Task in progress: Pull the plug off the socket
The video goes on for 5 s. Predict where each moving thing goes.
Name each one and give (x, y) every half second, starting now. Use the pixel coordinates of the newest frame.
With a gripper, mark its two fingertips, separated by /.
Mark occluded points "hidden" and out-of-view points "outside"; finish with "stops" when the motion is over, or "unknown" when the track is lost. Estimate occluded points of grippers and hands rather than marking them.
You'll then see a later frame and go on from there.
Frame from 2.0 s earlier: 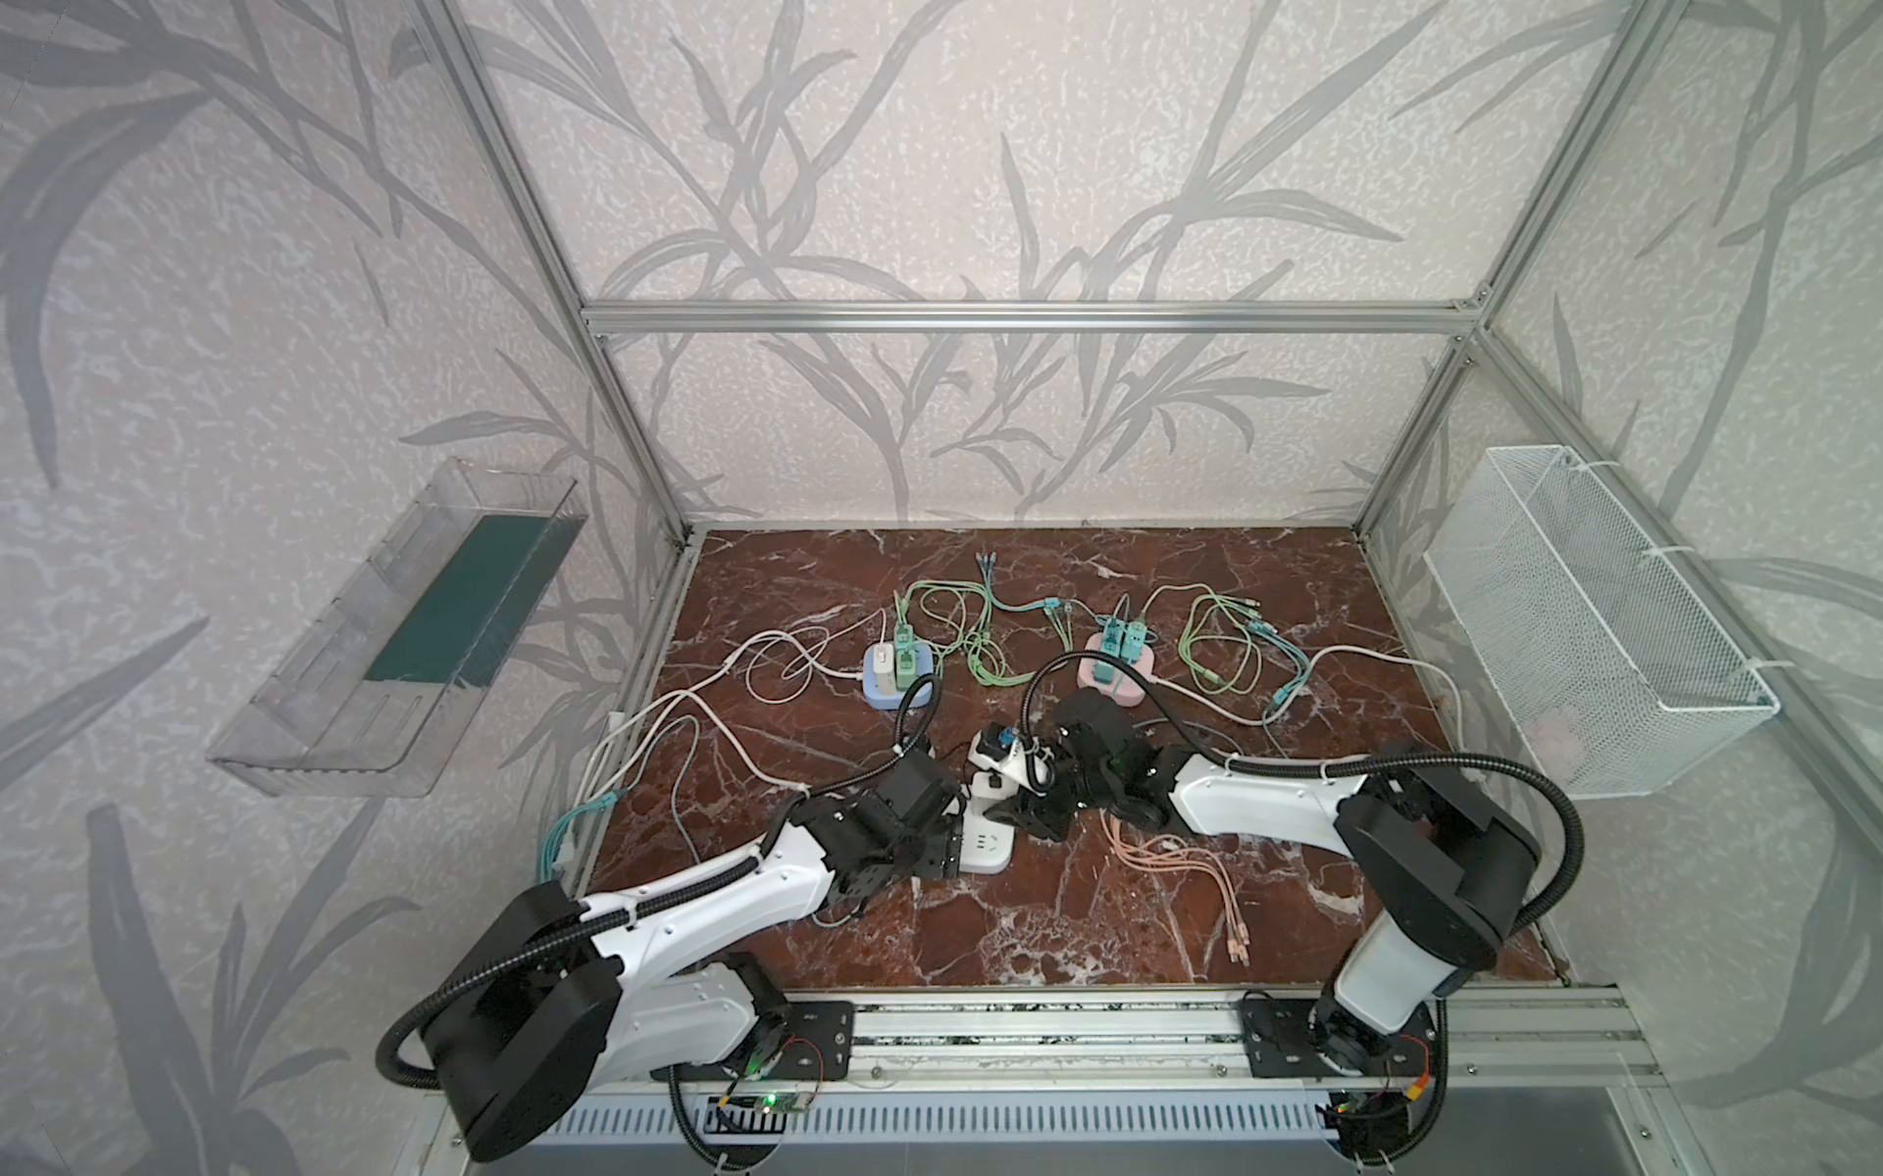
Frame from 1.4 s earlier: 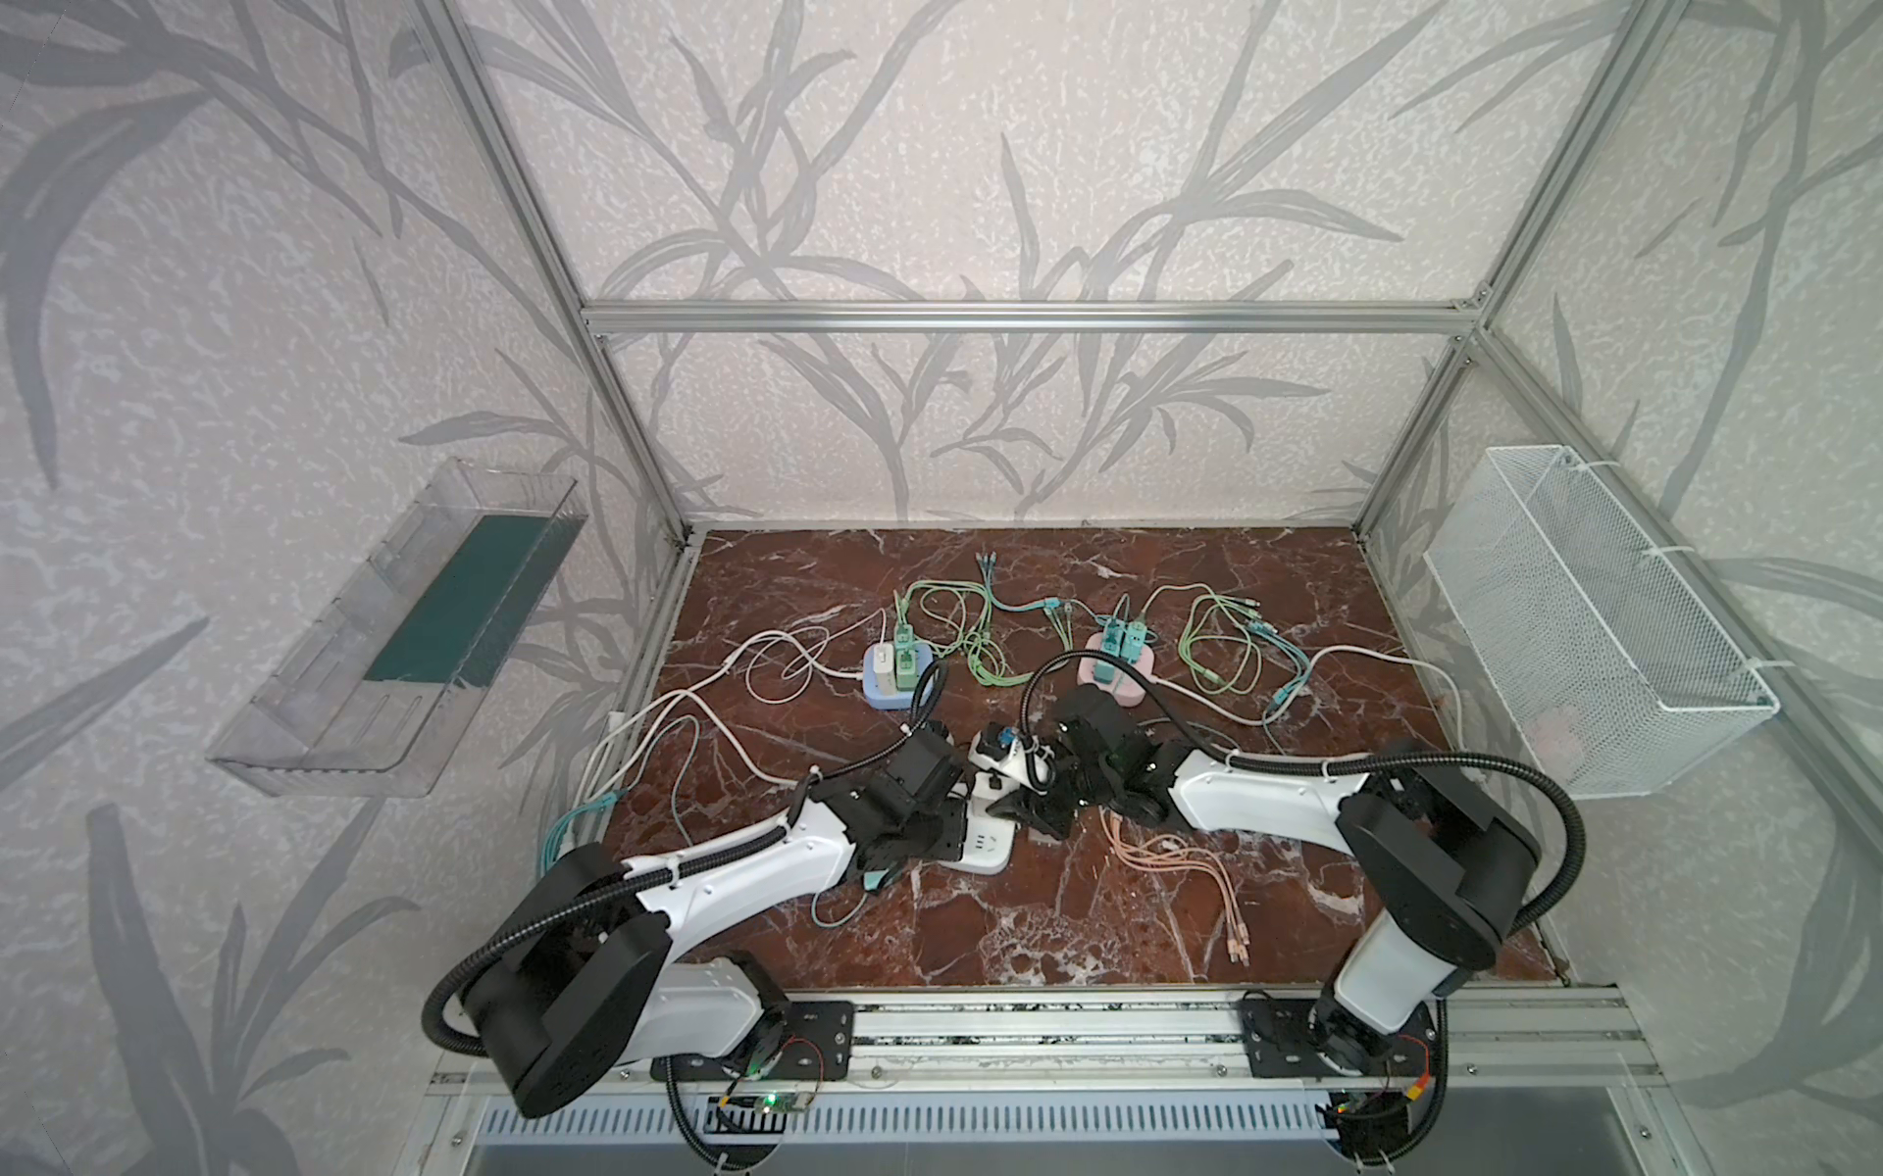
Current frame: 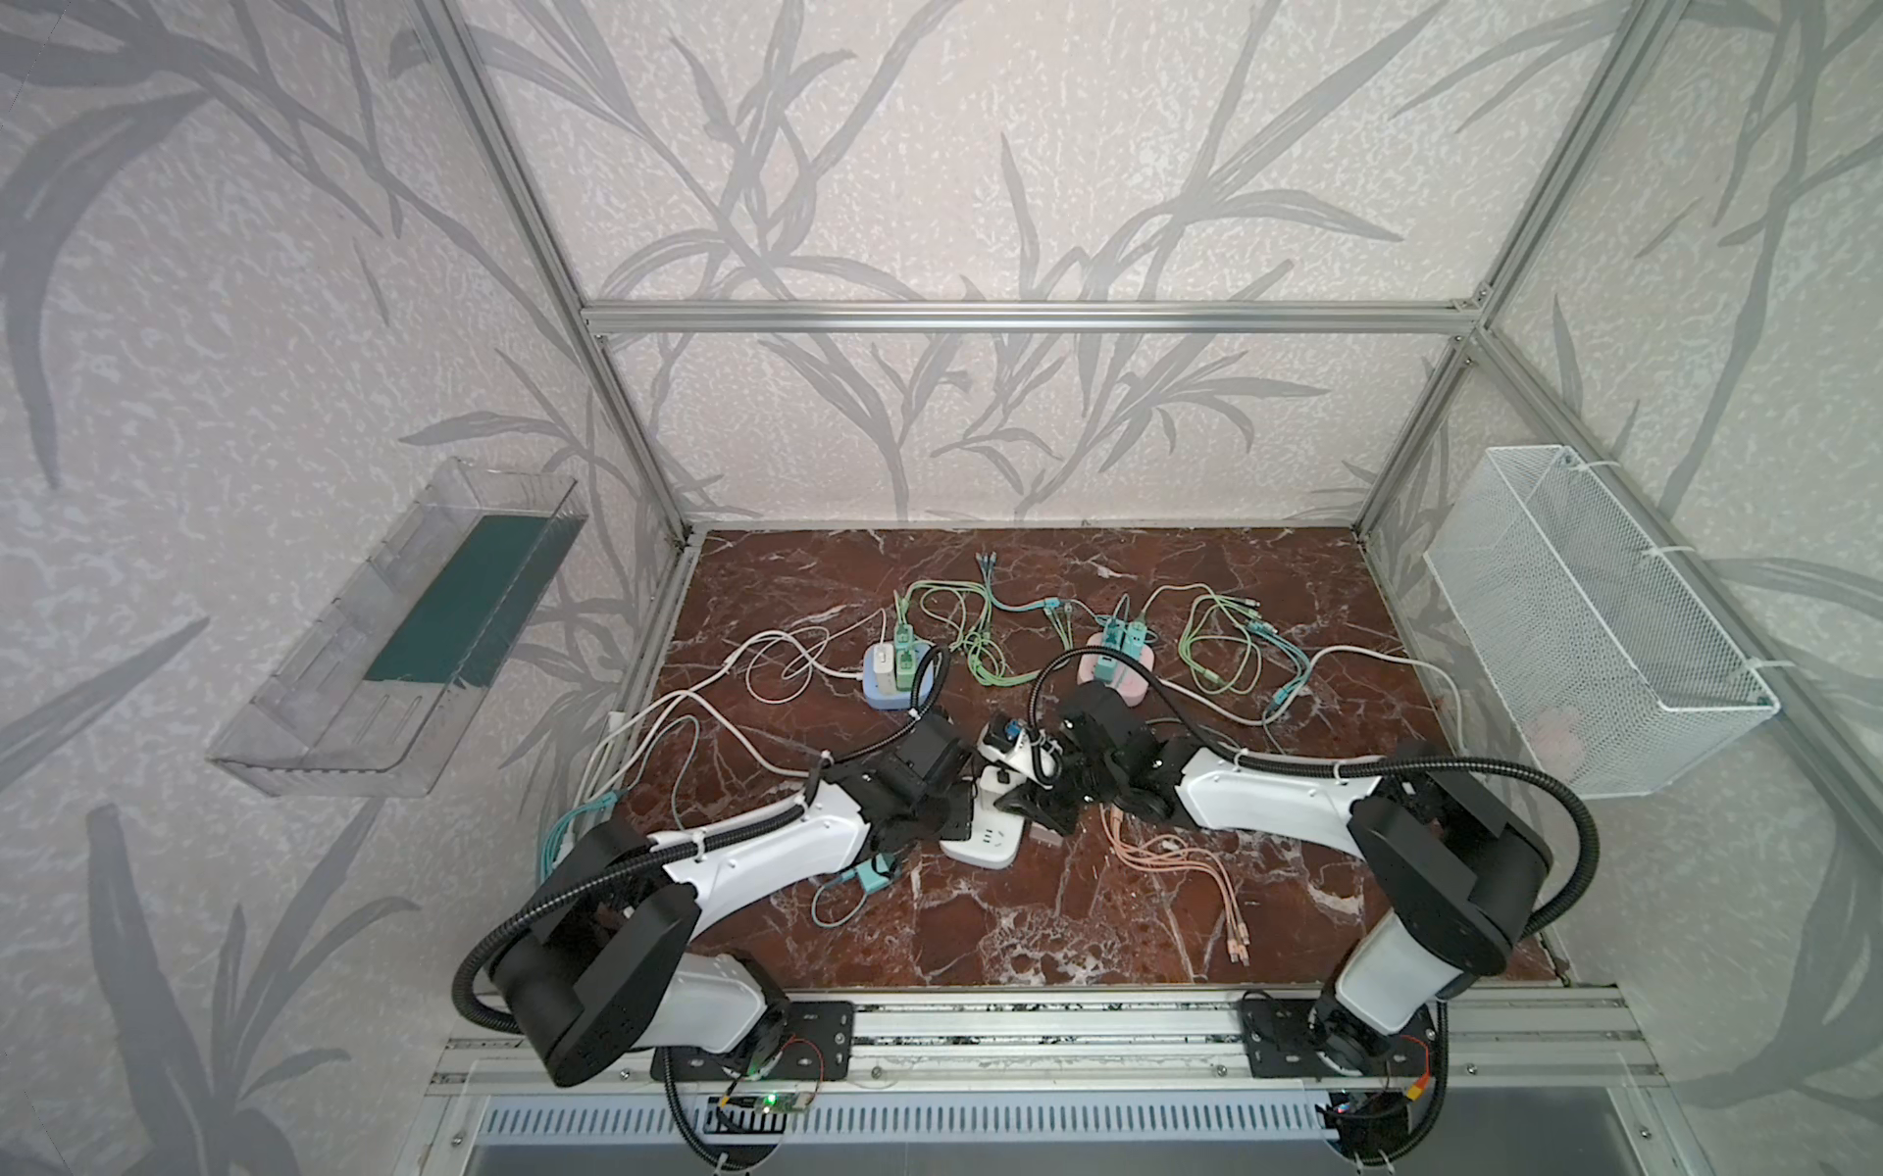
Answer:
white charger with black cable: (994, 788) (997, 784) (1002, 777) (1021, 756) stops
robot's left gripper: (945, 813)/(961, 814) (948, 814)/(963, 814) (947, 814)/(962, 814) (939, 828)/(955, 829) (926, 833)/(953, 835) (904, 793)/(952, 794) (863, 754)/(921, 747) (836, 719)/(891, 707) (838, 689)/(884, 678) (848, 658)/(883, 649) (865, 659)/(897, 651)
robot's right gripper: (995, 806)/(1003, 783) (997, 802)/(1004, 779) (996, 797)/(1004, 773) (1016, 765)/(1027, 746) (1014, 759)/(1026, 747) (1014, 766)/(1028, 757) (1016, 764)/(1037, 755) (1025, 753)/(1057, 740) (998, 688)/(1029, 679) (962, 652)/(990, 648) (951, 648)/(978, 645)

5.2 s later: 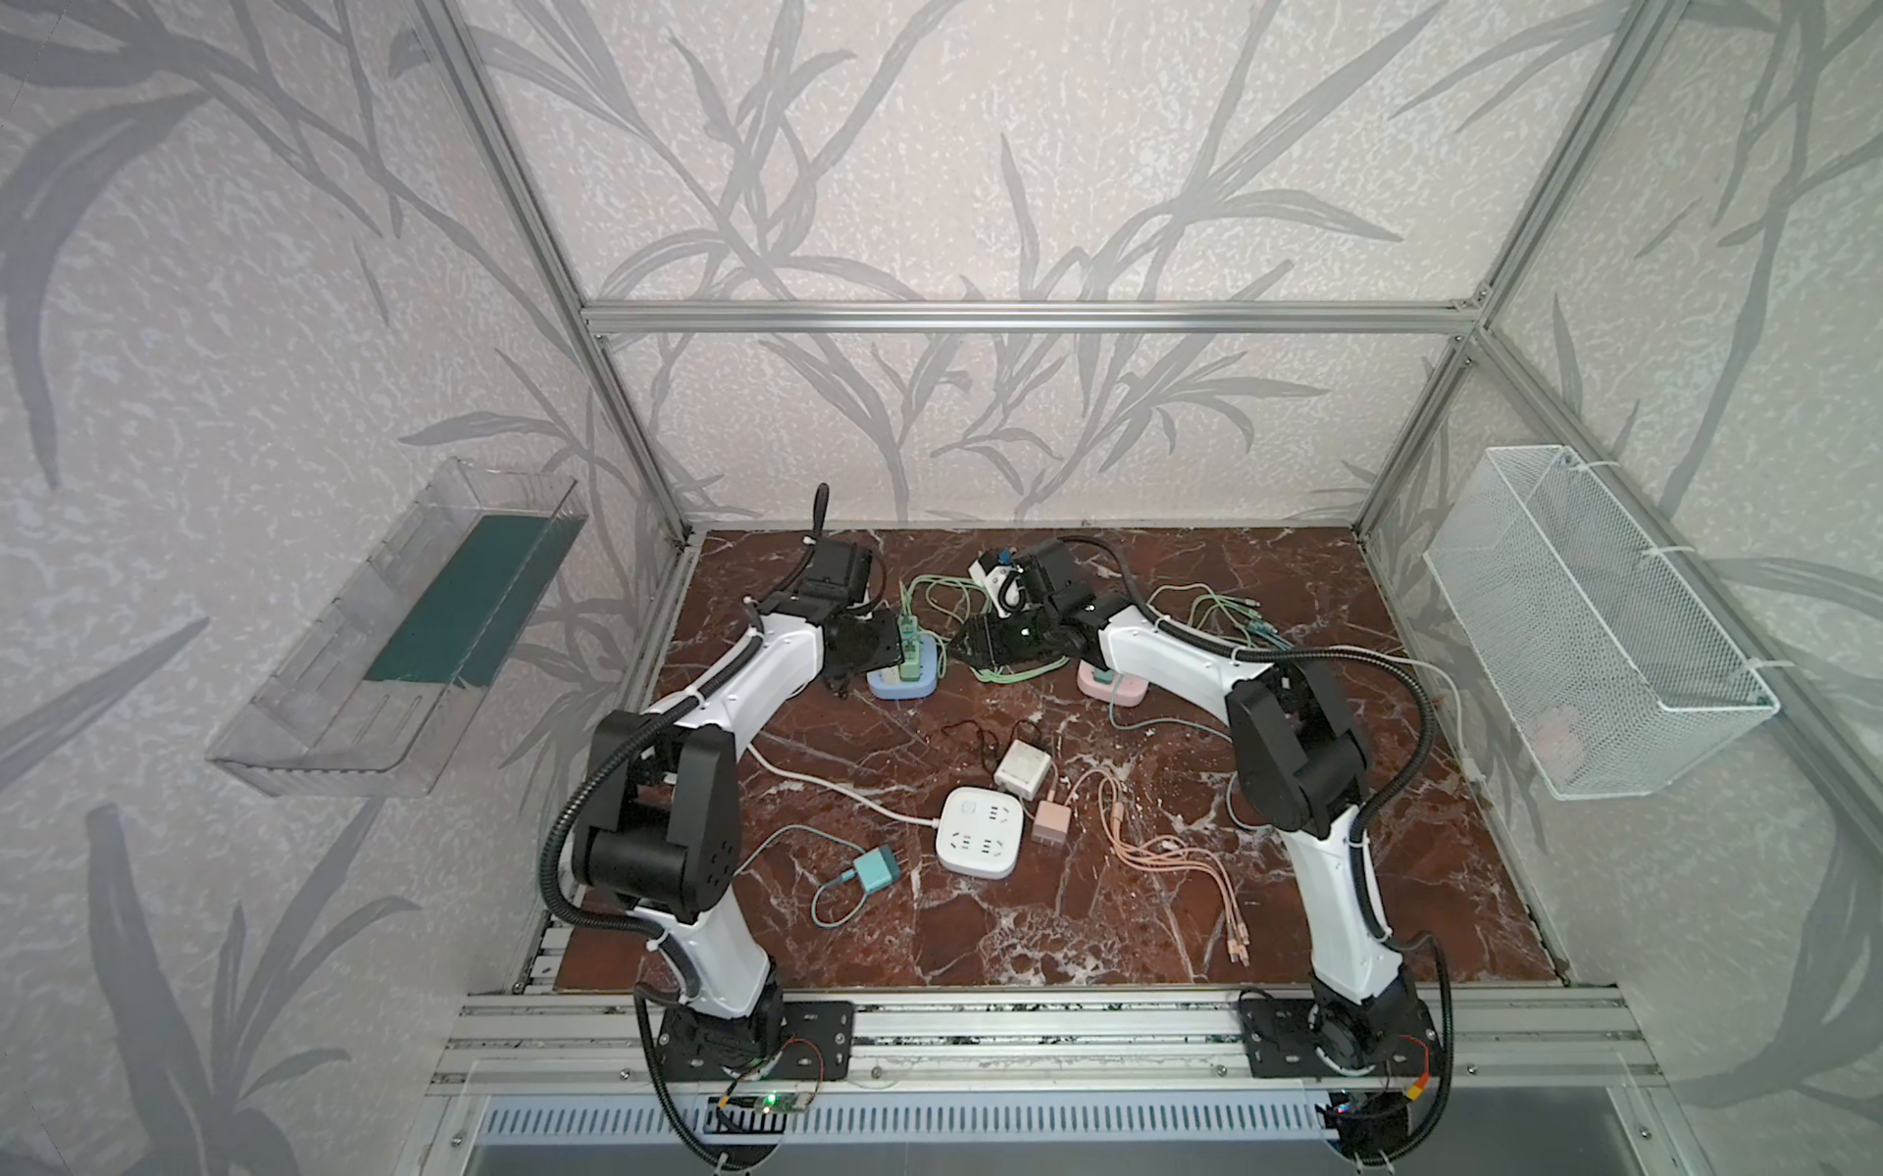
blue power strip: (903, 667) (904, 668) (910, 671) (921, 679) (923, 694) (924, 706) stops
green plug: (909, 664) (910, 665) (918, 668) (930, 676) (931, 691) (933, 703) stops
teal plug: (909, 641) (909, 641) hidden hidden hidden (936, 680) stops
robot's left gripper: (867, 657)/(899, 648) (876, 651)/(900, 645) (887, 649)/(908, 646) (903, 661)/(919, 659) (906, 683)/(921, 682) (908, 688)/(923, 687) (910, 689)/(925, 687) (913, 691)/(928, 690) (914, 693)/(929, 692) (911, 683)/(926, 682) (883, 689)/(899, 687)
robot's right gripper: (949, 648)/(975, 645) (950, 653)/(977, 651) (954, 653)/(980, 650) (954, 647)/(980, 645) (951, 665)/(977, 662) (946, 699)/(972, 694) stops

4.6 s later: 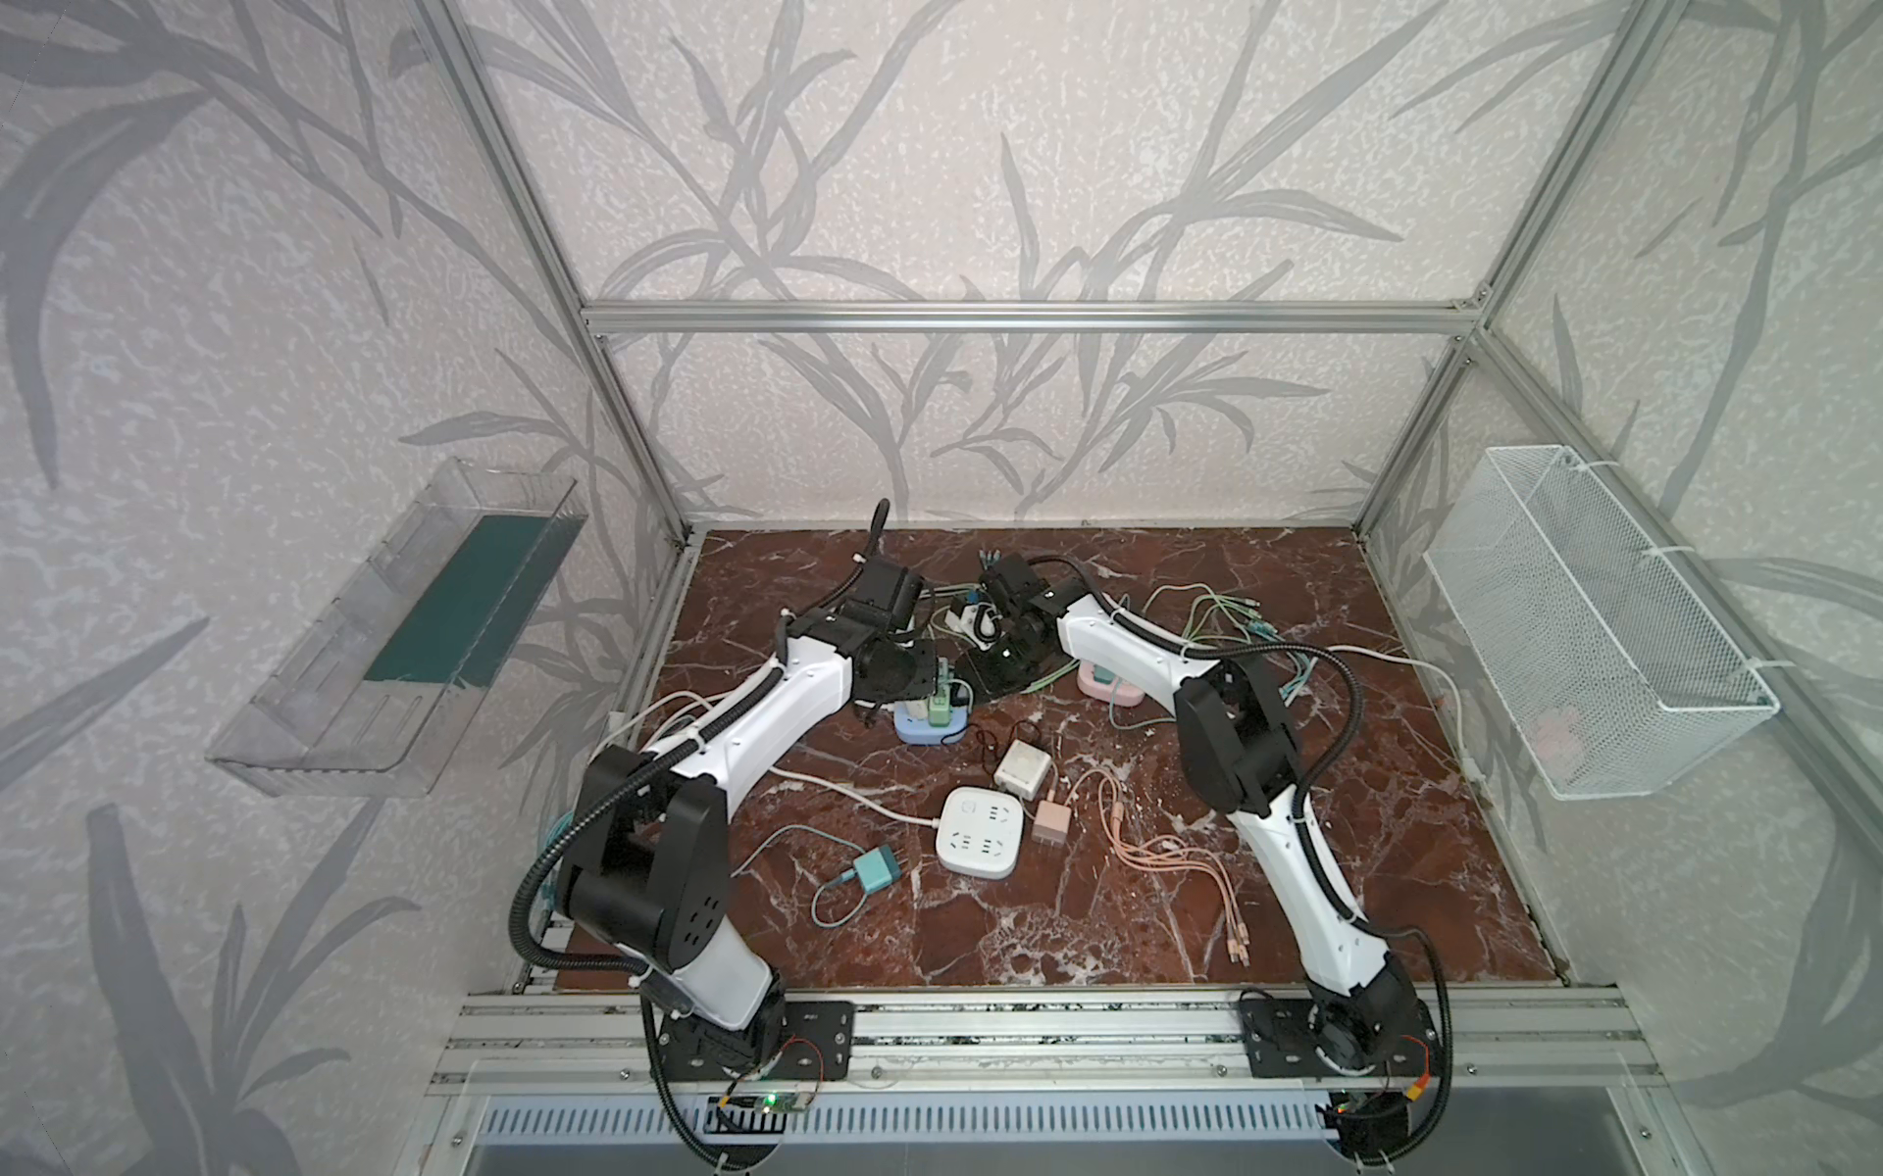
white charger with white cable: hidden (868, 717) (864, 731) (875, 742) (877, 747) (874, 750) (868, 755) stops
robot's left gripper: (910, 682)/(926, 681) (872, 690)/(888, 688) (856, 718)/(870, 714) (864, 725)/(877, 720) (866, 734)/(878, 727) (857, 739)/(874, 730) (834, 745)/(862, 733) (816, 743)/(850, 731) (855, 723)/(892, 715) (864, 701)/(902, 693) (851, 692)/(898, 678)
robot's right gripper: (953, 703)/(977, 696) (952, 703)/(978, 696) (951, 703)/(978, 697) (951, 704)/(978, 698) (951, 704)/(978, 698) (951, 704)/(978, 698) (951, 704)/(978, 698) (951, 702)/(979, 697) (953, 695)/(985, 690) (994, 652)/(1041, 648) (964, 718)/(1015, 702)

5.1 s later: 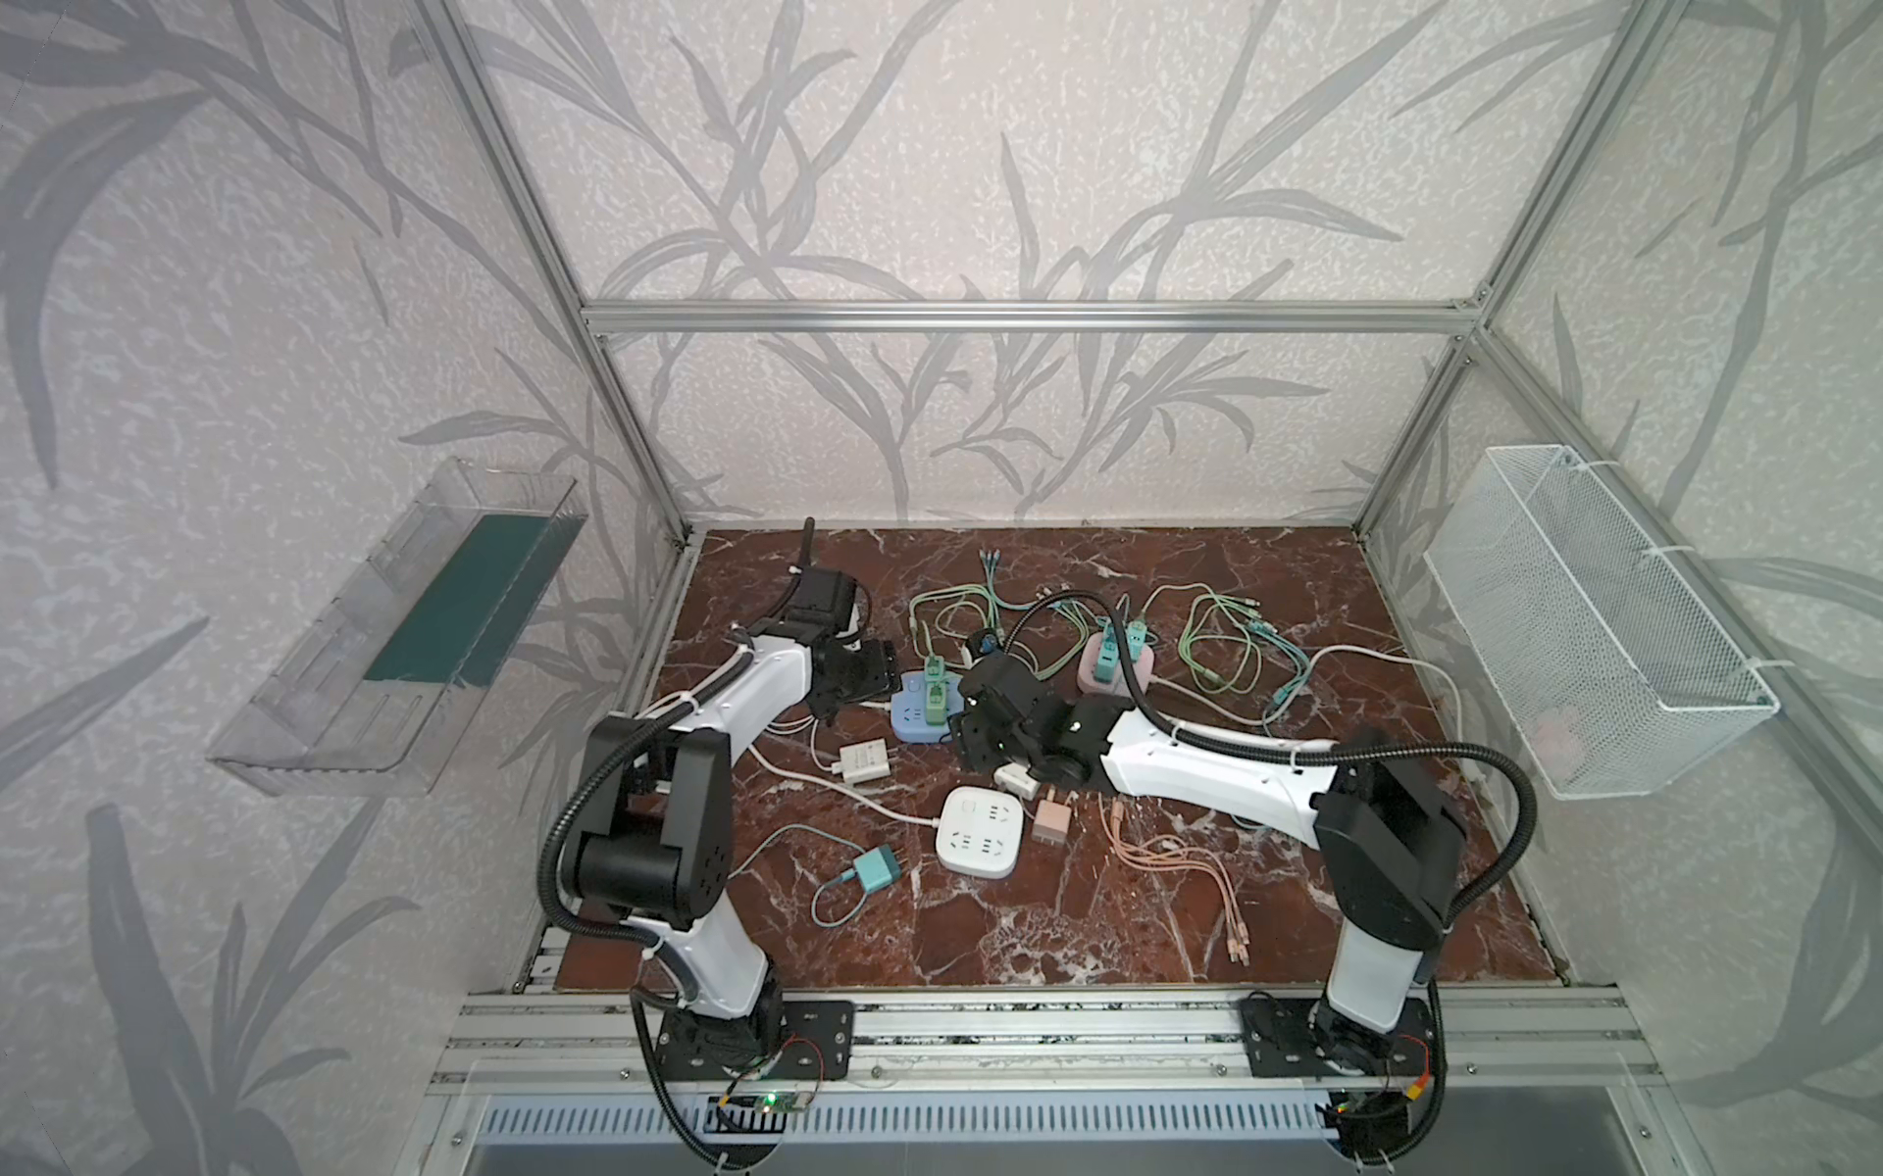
robot's right gripper: (956, 728)/(1006, 710) (913, 718)/(961, 704) (919, 717)/(953, 706) (924, 713)/(955, 704) (928, 709)/(948, 703) (929, 705)/(948, 700) (929, 705)/(948, 699) (929, 701)/(948, 694) (929, 702)/(948, 695) (923, 695)/(942, 688) (962, 699)/(980, 693)

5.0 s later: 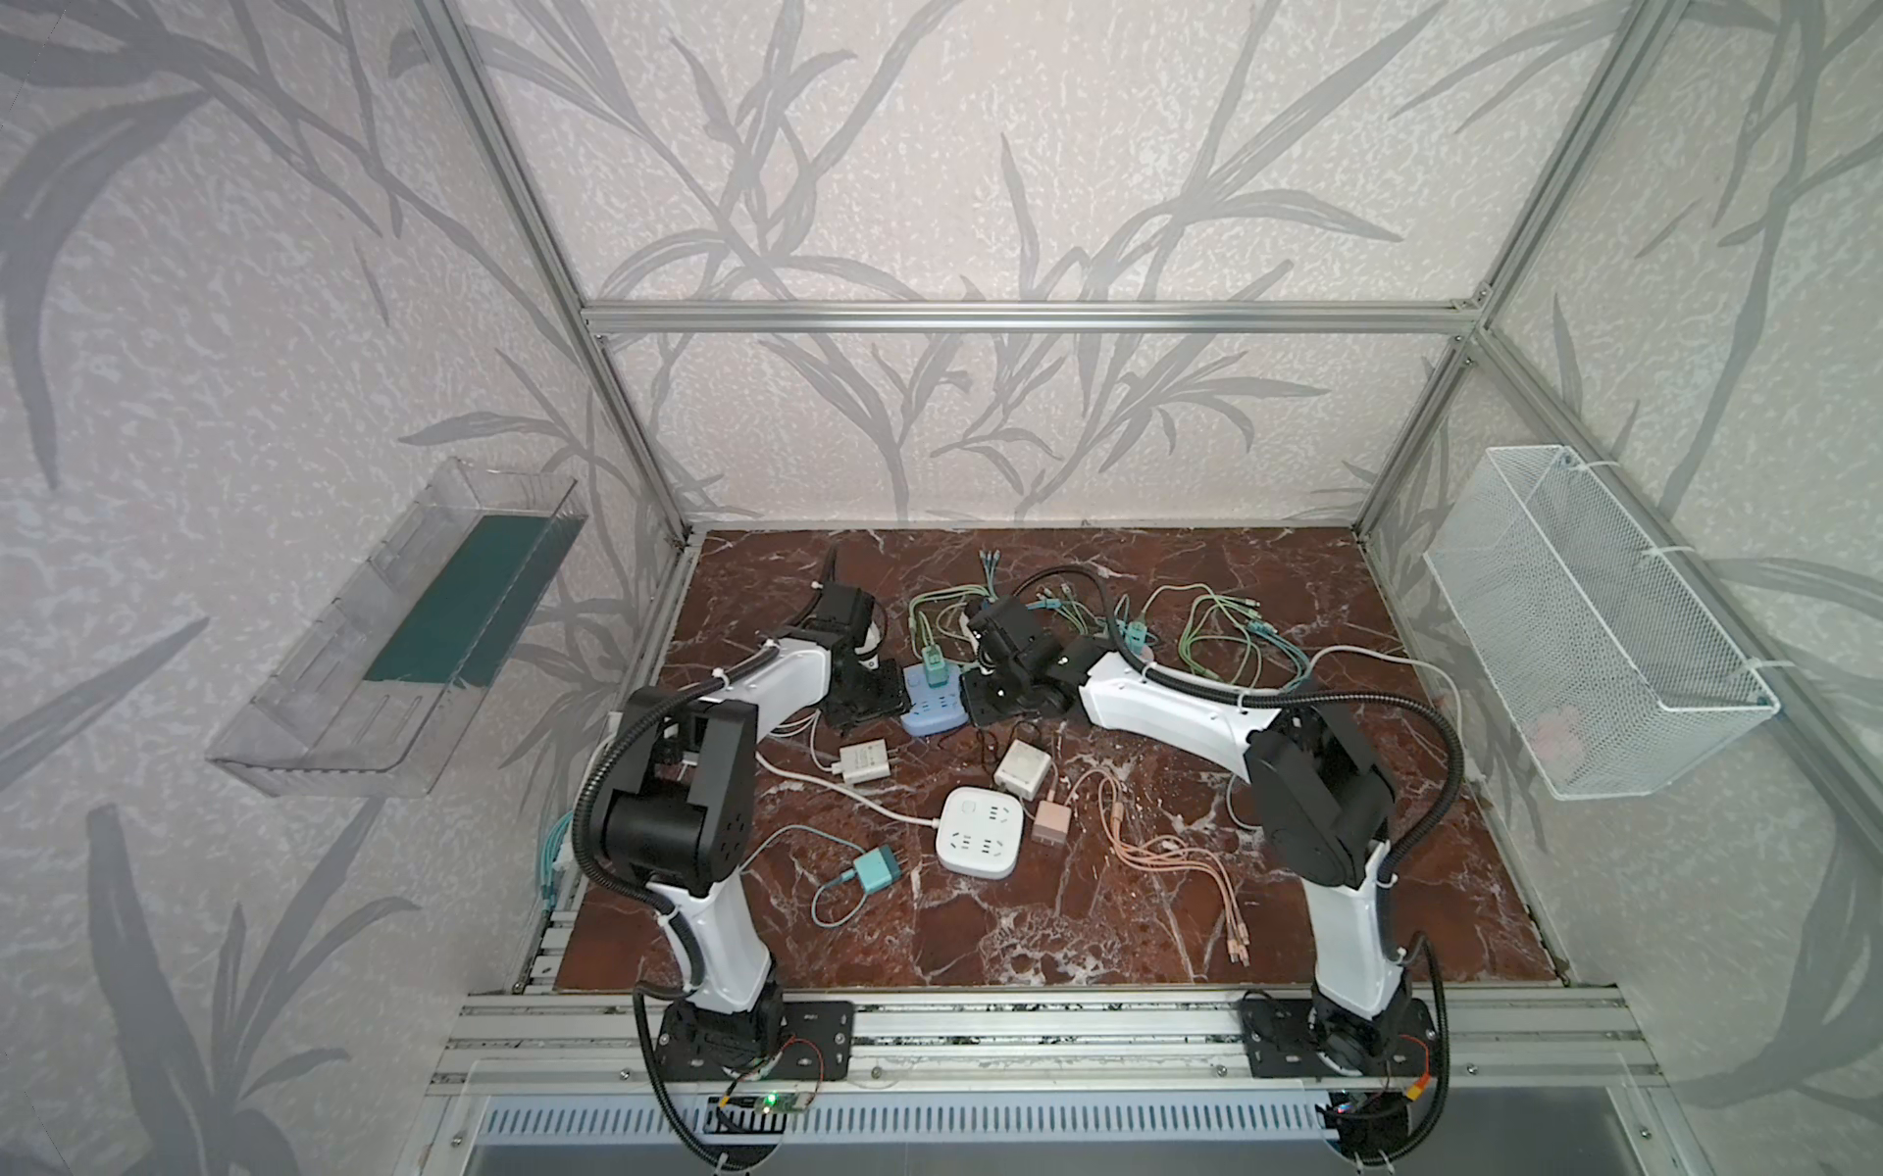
robot's right gripper: (962, 699)/(980, 693) (968, 685)/(984, 683) (978, 708)/(994, 707) (985, 714)/(1004, 715) (984, 715)/(1018, 719) (989, 702)/(1027, 707) (970, 694)/(1007, 693) (939, 674)/(978, 666) (919, 678)/(954, 667) stops

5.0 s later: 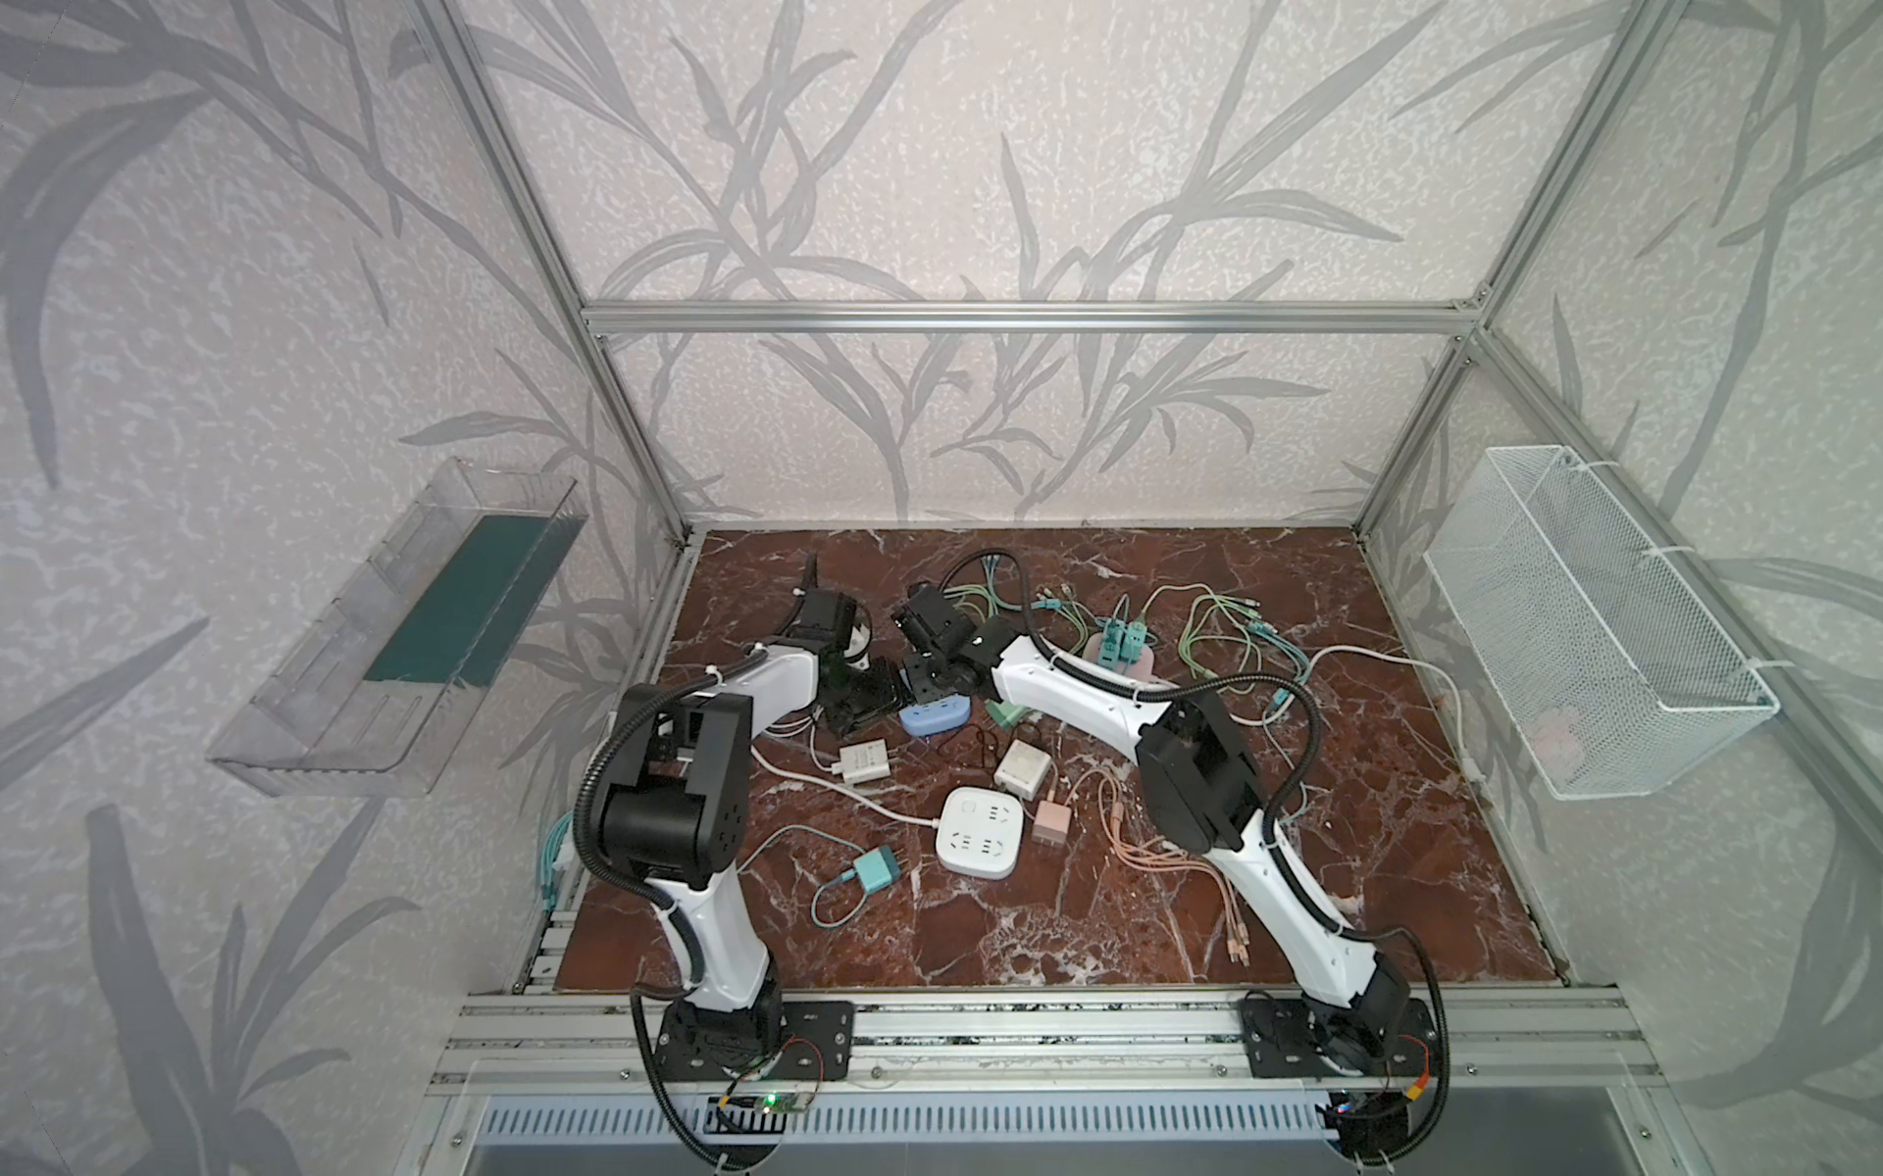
robot's right gripper: (921, 674)/(944, 666) (925, 673)/(942, 666) (925, 672)/(943, 666) (925, 671)/(943, 666) (928, 672)/(946, 666) (934, 671)/(952, 666) (941, 671)/(960, 667) (908, 652)/(927, 645) (927, 667)/(946, 659) (974, 652)/(993, 650) (969, 642)/(986, 643)

